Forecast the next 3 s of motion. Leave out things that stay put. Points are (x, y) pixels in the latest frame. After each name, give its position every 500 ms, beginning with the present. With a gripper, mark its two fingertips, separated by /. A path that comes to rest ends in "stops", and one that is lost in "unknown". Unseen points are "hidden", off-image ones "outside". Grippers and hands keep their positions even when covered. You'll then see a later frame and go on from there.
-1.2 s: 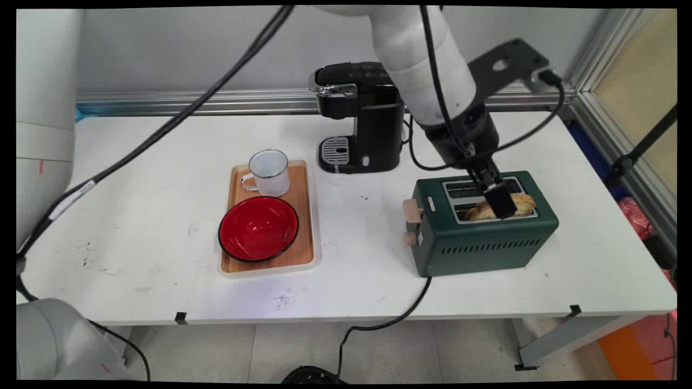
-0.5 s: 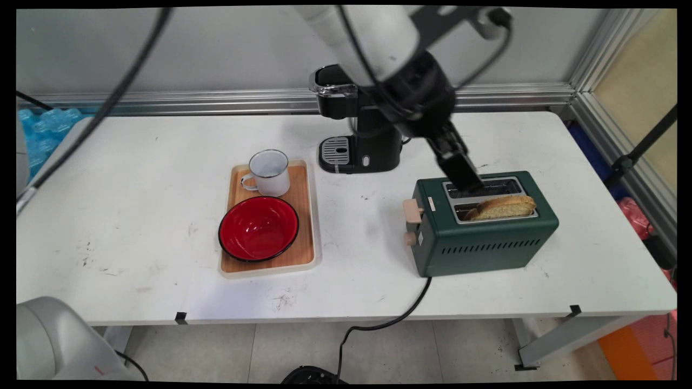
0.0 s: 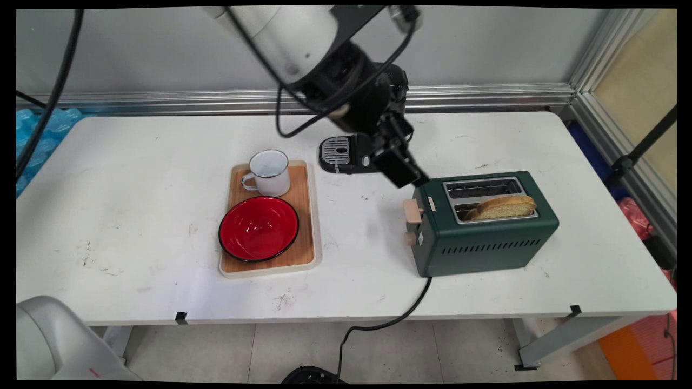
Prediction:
black robot gripper: (408, 185)/(424, 179) (391, 201)/(408, 196) (391, 207)/(407, 201) (397, 210)/(411, 204) (402, 214)/(414, 207) (404, 219)/(415, 213) (403, 224)/(414, 217)

